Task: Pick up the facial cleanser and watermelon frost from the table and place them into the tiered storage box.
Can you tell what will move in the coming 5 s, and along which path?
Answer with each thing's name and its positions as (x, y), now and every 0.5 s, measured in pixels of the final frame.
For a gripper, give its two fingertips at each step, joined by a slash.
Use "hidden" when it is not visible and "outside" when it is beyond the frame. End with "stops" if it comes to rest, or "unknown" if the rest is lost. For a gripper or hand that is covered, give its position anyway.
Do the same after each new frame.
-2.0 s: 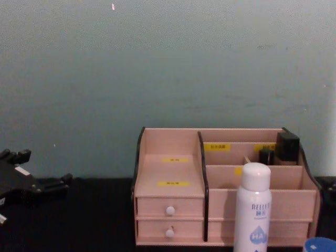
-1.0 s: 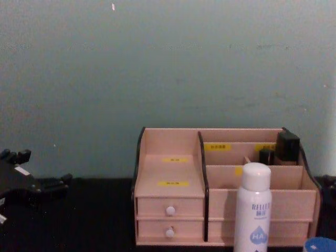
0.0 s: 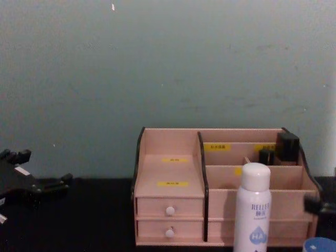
white spray bottle: (253, 215) (253, 215) (253, 215) (253, 215) (253, 215) (253, 215) (253, 214) (254, 213) (254, 181) (254, 141) (254, 102)
right gripper: (306, 203)/(335, 173) (264, 224)/(293, 194) (248, 219)/(276, 193) (238, 216)/(266, 192) (236, 214)/(263, 193) (237, 214)/(261, 195) (238, 213)/(261, 196) (239, 211)/(262, 195) (240, 178)/(263, 165) (240, 137)/(264, 127) (240, 96)/(265, 89)

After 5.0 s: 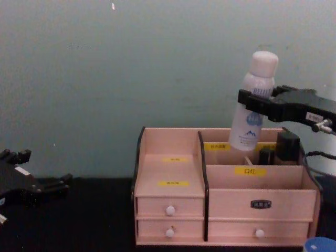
white spray bottle: (254, 102) (246, 111) (239, 121) (236, 134) (234, 143) (235, 147) (235, 147) (235, 146) (234, 148) stops
right gripper: (240, 96)/(265, 89) (233, 106)/(257, 99) (226, 116)/(249, 108) (223, 129)/(246, 122) (222, 139)/(243, 131) (222, 143)/(243, 134) (222, 143)/(244, 134) (222, 143)/(244, 134) (218, 144)/(247, 133) (235, 145)/(265, 131) (258, 146)/(287, 130)

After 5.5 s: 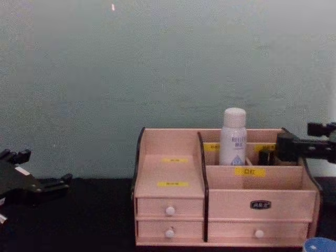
frosted jar with blue lid: (318, 251) (318, 251) (318, 251) (318, 251) (318, 251) (318, 251) (318, 251) (318, 251) (317, 250) (305, 232) (267, 187)
right gripper: (280, 146)/(309, 129) (309, 184)/(335, 167) (315, 227)/(335, 205) outside outside outside outside outside outside (298, 225)/(318, 209) (258, 177)/(278, 163)

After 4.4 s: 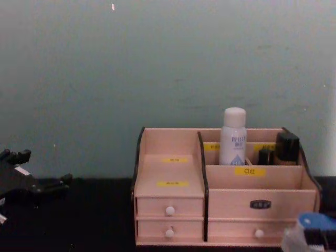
frosted jar with blue lid: (312, 243) (275, 190) (239, 176) (203, 163) (182, 157) (176, 159) (175, 159) (176, 159) stops
right gripper: (306, 236)/(326, 220) (266, 180)/(286, 165) (230, 166)/(249, 153) (193, 152)/(212, 141) (171, 147)/(189, 136) (165, 150)/(182, 139) (164, 150)/(182, 140) (164, 150)/(182, 140) (164, 151)/(184, 140) (162, 149)/(190, 137) (172, 140)/(200, 129)

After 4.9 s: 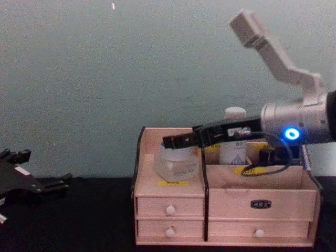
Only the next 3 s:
right gripper: (164, 142)/(193, 130) (203, 133)/(229, 122) outside outside outside outside outside

